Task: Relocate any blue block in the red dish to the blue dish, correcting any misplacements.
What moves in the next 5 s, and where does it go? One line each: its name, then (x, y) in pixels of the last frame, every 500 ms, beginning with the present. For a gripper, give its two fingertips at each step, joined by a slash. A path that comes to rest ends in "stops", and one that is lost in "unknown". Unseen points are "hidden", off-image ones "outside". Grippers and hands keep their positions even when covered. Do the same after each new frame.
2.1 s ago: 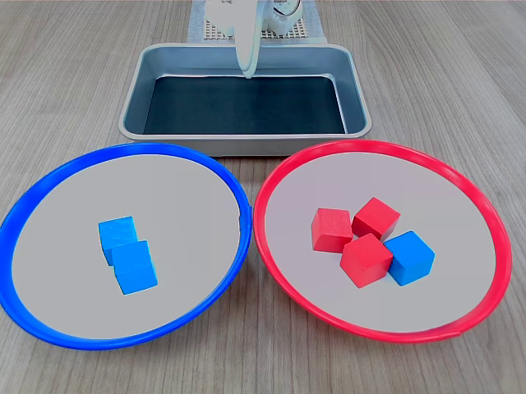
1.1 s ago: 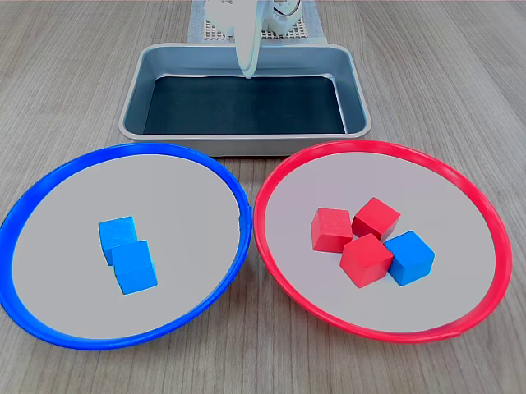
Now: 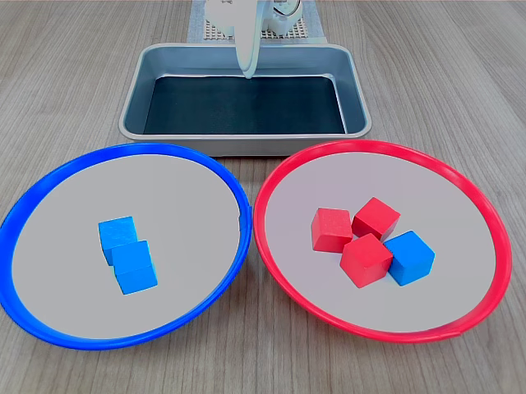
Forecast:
blue cube: (409, 258) (409, 258) (409, 258) (409, 258) (409, 258) (409, 258) (409, 258) (409, 258) (402, 252) (387, 237) (380, 230)
red cube: (376, 220) (376, 220) (376, 220) (376, 220) (376, 220) (376, 220) (374, 219) (360, 213) (349, 206) (333, 195) (327, 197)
white robot gripper: (248, 76)/(245, 69) (255, 73)/(252, 66) (275, 33)/(284, 22) (358, 134)/(396, 138) (403, 199)/(445, 218) (406, 220)/(455, 246) (400, 230)/(447, 259) (389, 236)/(432, 272) (382, 231)/(416, 264) (371, 219)/(404, 248) (367, 213)/(401, 242)

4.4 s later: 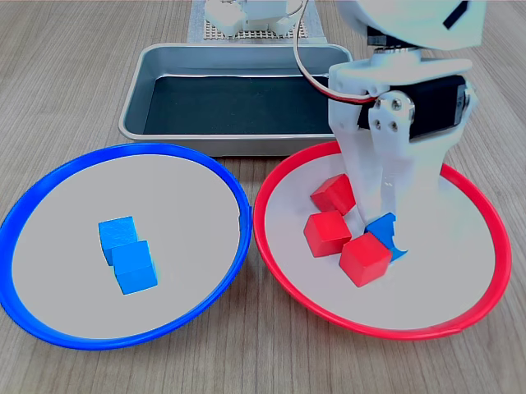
blue cube: (389, 238) (382, 231) (372, 226) (388, 244) (353, 220) (286, 168) (219, 115) (169, 113) (172, 175) (154, 216) (162, 242)
red cube: (334, 195) (327, 195) (325, 206) stops
red cube: (365, 259) (365, 259) (365, 261) (359, 266) stops
white robot gripper: (372, 220)/(404, 250) (368, 213)/(403, 242) (362, 209)/(394, 240) (375, 225)/(401, 248) (343, 200)/(359, 214) (281, 147)/(285, 154) (219, 93)/(211, 94) (174, 91)/(158, 93) (176, 154)/(162, 165) (162, 196)/(143, 211) (160, 205)/(143, 226)

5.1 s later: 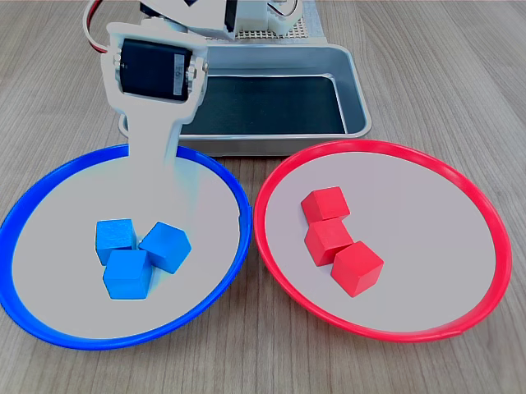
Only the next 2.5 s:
white robot gripper: (161, 206)/(145, 228) (221, 115)/(212, 120) (281, 25)/(279, 12) (266, 51)/(263, 42) (260, 72)/(256, 65) (259, 76)/(256, 69)

